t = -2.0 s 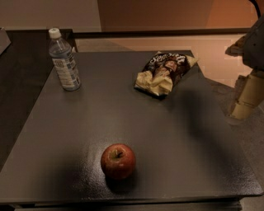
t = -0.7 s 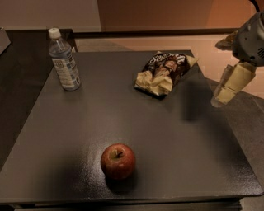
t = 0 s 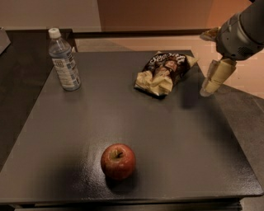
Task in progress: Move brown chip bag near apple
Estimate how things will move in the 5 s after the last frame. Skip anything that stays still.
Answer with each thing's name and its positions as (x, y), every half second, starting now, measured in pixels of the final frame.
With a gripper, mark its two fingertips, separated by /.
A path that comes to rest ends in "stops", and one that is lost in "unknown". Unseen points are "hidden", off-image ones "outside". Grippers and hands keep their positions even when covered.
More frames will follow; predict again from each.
brown chip bag: (164, 73) (164, 73) (164, 73) (164, 73) (164, 73) (164, 73) (163, 72) (165, 70) (165, 67) (164, 67) (160, 70)
robot gripper: (200, 37)/(204, 94) (187, 35)/(199, 89) (177, 39)/(195, 88) (169, 45)/(192, 88) (161, 51)/(188, 89) (161, 56)/(181, 86) (163, 61)/(176, 81) (166, 58)/(176, 74) (168, 55)/(175, 71) (168, 54)/(172, 70) (164, 54)/(166, 73)

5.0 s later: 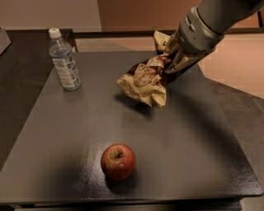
brown chip bag: (160, 70) (155, 69) (156, 63) (156, 65) (155, 69) (156, 78) (156, 88) (155, 94) (157, 95) (158, 100) (157, 107)
robot gripper: (164, 54)/(166, 73) (162, 49)/(163, 70) (165, 35)/(167, 61) (166, 37)/(167, 63) (164, 43)/(166, 68) (165, 52)/(169, 76) (166, 63)/(170, 85) (165, 71)/(169, 91) (167, 74)/(171, 94) (169, 79)/(172, 98) (167, 87)/(171, 105)

